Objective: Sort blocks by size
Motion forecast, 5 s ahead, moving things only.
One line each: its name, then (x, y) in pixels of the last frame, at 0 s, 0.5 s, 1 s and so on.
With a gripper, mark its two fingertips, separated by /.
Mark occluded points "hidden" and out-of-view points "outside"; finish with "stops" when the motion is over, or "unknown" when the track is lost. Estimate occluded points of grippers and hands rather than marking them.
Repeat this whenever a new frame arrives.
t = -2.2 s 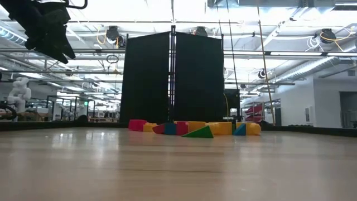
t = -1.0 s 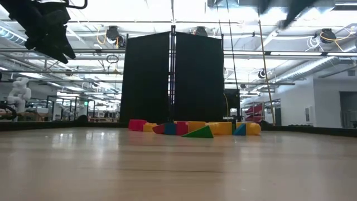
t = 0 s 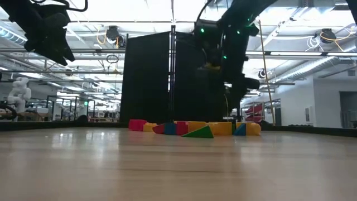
large yellow block: (220, 128) (218, 128) (220, 128) (220, 128) (223, 128) (231, 127) (268, 61) (295, 12) hidden hidden hidden
light blue wedge block: (240, 130) (240, 130) (240, 130) (240, 130) (240, 130) (248, 130) stops
robot's right gripper: (216, 111)/(230, 112) (205, 124)/(222, 126) (208, 119)/(223, 120) (209, 114)/(224, 114) (213, 131)/(227, 130) (221, 132)/(230, 132) (229, 72)/(236, 74) outside outside outside (197, 56)/(213, 57)

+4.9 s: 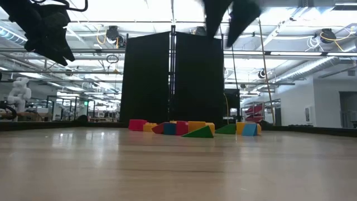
large yellow block: (200, 128) (201, 128) (204, 128) (215, 109) (269, 40) hidden hidden hidden hidden hidden hidden
large red block: (182, 128) (183, 128) (186, 128) (189, 128) stops
robot's right gripper: (209, 43)/(228, 47) (198, 103)/(206, 99) (194, 130)/(201, 125) (209, 120)/(211, 119) (238, 42)/(242, 45) outside outside outside (203, 58)/(208, 62) (199, 111)/(195, 109) (205, 140)/(200, 137)

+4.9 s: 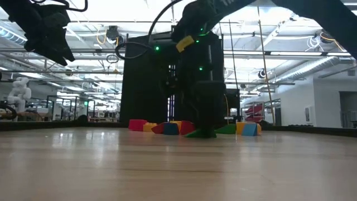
small yellow block: (150, 127) (150, 127) (150, 127) (150, 127) (150, 127) (150, 127) (150, 127) (150, 127) (151, 127) (152, 127) (136, 90)
robot's right gripper: (206, 139)/(200, 136) (203, 136)/(202, 135) outside/(90, 8) outside outside outside (131, 44)/(142, 54) (146, 97)/(156, 97) (146, 123)/(157, 122) (152, 126)/(157, 126) (134, 87)/(139, 89)

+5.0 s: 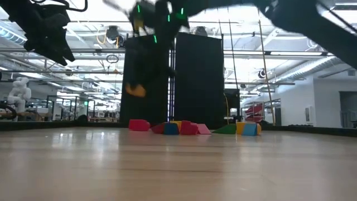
robot's right gripper: (134, 87)/(139, 89) outside outside outside (105, 8)/(117, 22) (145, 80)/(151, 83) (156, 113)/(162, 113) (156, 125)/(163, 125) (149, 121)/(156, 121) (150, 132)/(154, 130) (156, 138)/(158, 137)

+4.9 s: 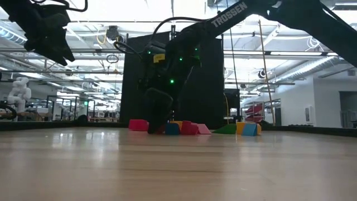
red wedge block: (158, 128) (151, 120) (60, 14) hidden hidden hidden hidden hidden hidden hidden hidden
robot's right gripper: (155, 137)/(157, 136) (141, 120)/(145, 120) (45, 4)/(54, 12) outside outside outside (140, 23)/(146, 29) (171, 98)/(171, 97) (176, 109)/(166, 105) (177, 112)/(163, 110) (179, 130)/(165, 128)

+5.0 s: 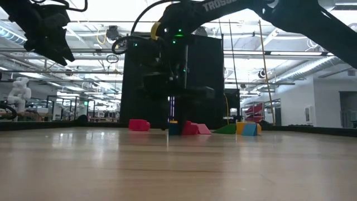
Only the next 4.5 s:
dark blue block: (175, 129) (178, 129) (180, 129) (181, 129) (182, 129) (183, 129) (182, 128) (171, 125) hidden hidden
large red block: (189, 128) (191, 128) (192, 127) (192, 127) (196, 127) (201, 127) (205, 127) stops
pink wedge block: (203, 129) (204, 129) (207, 129) (207, 129) (211, 129) (215, 129) (219, 129) stops
robot's right gripper: (179, 130)/(165, 128) (182, 129)/(171, 126) (173, 125)/(171, 123) (166, 122)/(173, 121) (180, 122)/(187, 120) (181, 132)/(195, 129) (178, 133)/(188, 131) (167, 126)/(174, 126) (37, 30)/(50, 42) outside

